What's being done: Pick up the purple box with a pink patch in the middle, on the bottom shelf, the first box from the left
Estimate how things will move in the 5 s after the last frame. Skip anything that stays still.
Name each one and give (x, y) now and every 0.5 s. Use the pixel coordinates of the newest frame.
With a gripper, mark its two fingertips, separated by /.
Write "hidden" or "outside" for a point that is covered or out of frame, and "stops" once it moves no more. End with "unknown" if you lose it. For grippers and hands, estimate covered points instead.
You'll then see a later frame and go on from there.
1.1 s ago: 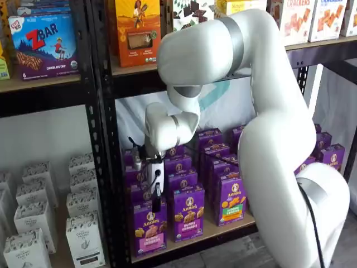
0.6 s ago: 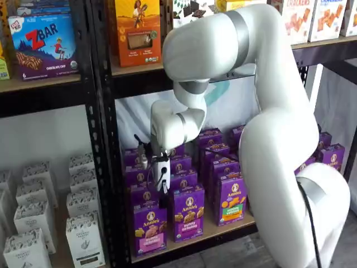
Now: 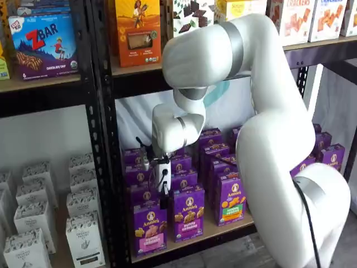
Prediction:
robot gripper: (163, 209)/(160, 196) (163, 211)/(159, 198) (162, 215)/(158, 203) (161, 220)/(157, 207) (160, 222)/(157, 210) (159, 225)/(156, 212) (159, 225)/(156, 212) (159, 225)/(156, 213) (159, 223)/(157, 215) stops

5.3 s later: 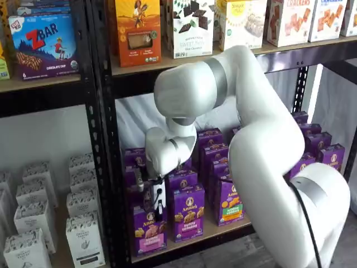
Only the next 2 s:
purple box with pink patch: (150, 228) (151, 231) (154, 233) (159, 231) (162, 229)
robot gripper: (158, 221)/(157, 214) (161, 223)/(159, 216) (164, 224)/(162, 217) (169, 221)/(167, 214) (173, 218)/(171, 212)

